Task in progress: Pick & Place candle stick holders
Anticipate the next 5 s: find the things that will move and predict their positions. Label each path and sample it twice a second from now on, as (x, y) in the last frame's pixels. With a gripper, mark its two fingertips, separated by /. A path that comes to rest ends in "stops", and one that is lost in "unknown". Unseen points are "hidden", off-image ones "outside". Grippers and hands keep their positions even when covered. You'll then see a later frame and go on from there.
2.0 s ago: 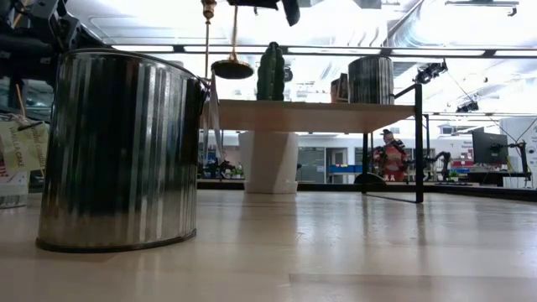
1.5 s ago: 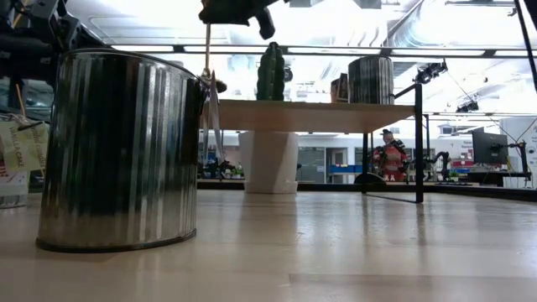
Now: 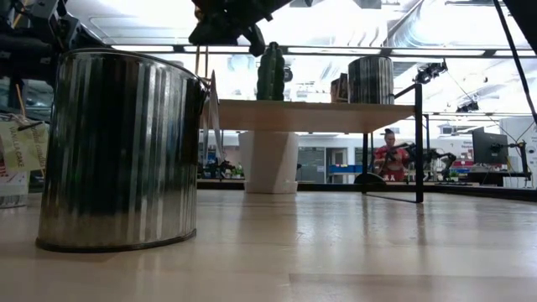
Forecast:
brass candlestick holder: (198, 50) (196, 50) (193, 49) (186, 49) (194, 51) stops
robot's right gripper: (190, 40)/(191, 40) (189, 39)/(190, 40) (185, 36)/(185, 36) (178, 37)/(178, 37) (186, 44)/(187, 45) (186, 47)/(188, 49) (185, 46)/(189, 48) (180, 42)/(199, 53) (198, 30)/(225, 42) outside/(247, 20) outside/(290, 2)

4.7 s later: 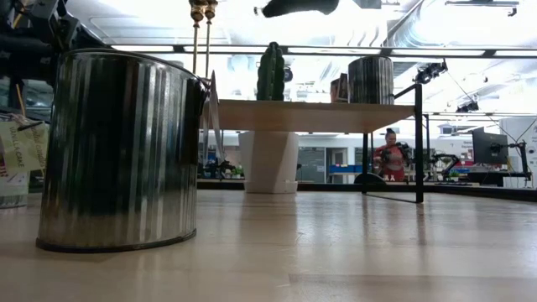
ribbed silver candle tin: (120, 149) (120, 149) (120, 149) (120, 149) (120, 149) (119, 149) (114, 149) (108, 148) (104, 147) (108, 142) (136, 108)
robot's right gripper: outside/(263, 13) outside/(309, 0) outside outside/(167, 57) (153, 44)/(171, 95) (139, 57)/(158, 110) (91, 84)/(129, 131) (73, 113)/(119, 150) (73, 117)/(118, 147) (62, 111)/(124, 149) (92, 59)/(160, 120)

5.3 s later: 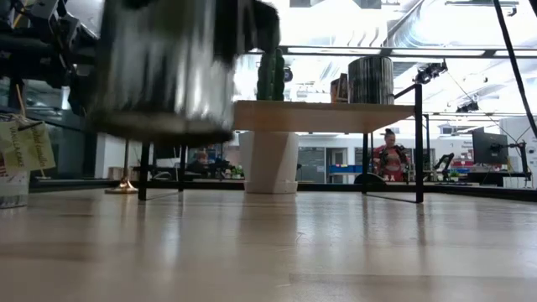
ribbed silver candle tin: (166, 55) (239, 26) (274, 23) (288, 54) (300, 74) (303, 79) (304, 84) (305, 87) (305, 90) stops
robot's right gripper: outside/(183, 75) outside/(251, 36) outside/(287, 28) (266, 52)/(298, 65) (282, 70)/(313, 78) (285, 78)/(318, 83) (287, 86)/(320, 89) (288, 90)/(321, 93) (290, 95)/(323, 97) stops

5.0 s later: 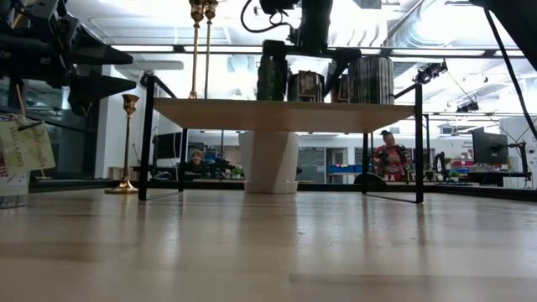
robot's left gripper: (131, 74)/(127, 50) (131, 74)/(127, 50) (131, 74)/(127, 50) (131, 73)/(127, 50) (131, 73)/(127, 50) (131, 74)/(127, 50) (130, 70)/(124, 43) (108, 51)/(84, 10) (103, 12)/outside outside outside
robot's right gripper: (288, 95)/(325, 98) (290, 82)/(327, 87) (294, 65)/(330, 73) (294, 36)/(328, 48) (304, 8)/(334, 20) outside (379, 0)/(379, 0) (406, 23)/(406, 23) (425, 34)/(425, 34) (439, 20)/(439, 20) (426, 31)/(426, 31)

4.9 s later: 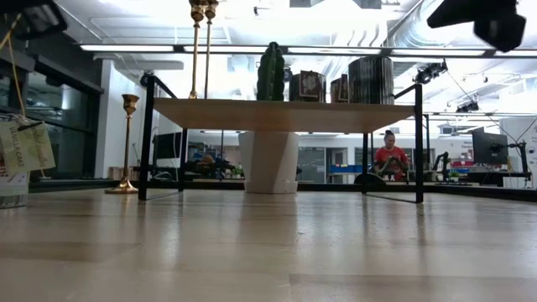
robot's right gripper: (429, 25)/(429, 25) (424, 62)/(424, 62) (413, 61)/(413, 61) stops

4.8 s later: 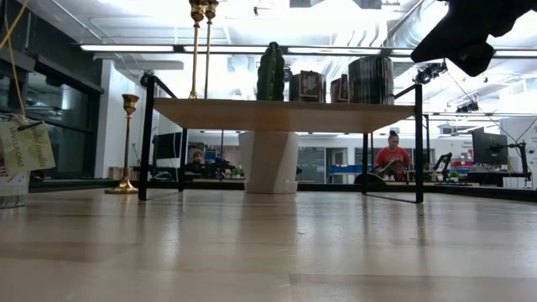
brass candlestick holder: hidden hidden (210, 24) (242, 11) (249, 8) (250, 7) (250, 6) (250, 5) (249, 6) (247, 11) (245, 25)
robot's right gripper: (412, 60)/(412, 60) (392, 25)/(392, 25) outside/(348, 19) outside/(263, 15) outside/(244, 14) outside/(240, 13) outside outside (238, 4)/(238, 4) (240, 12)/(240, 13) (239, 43)/(239, 43)

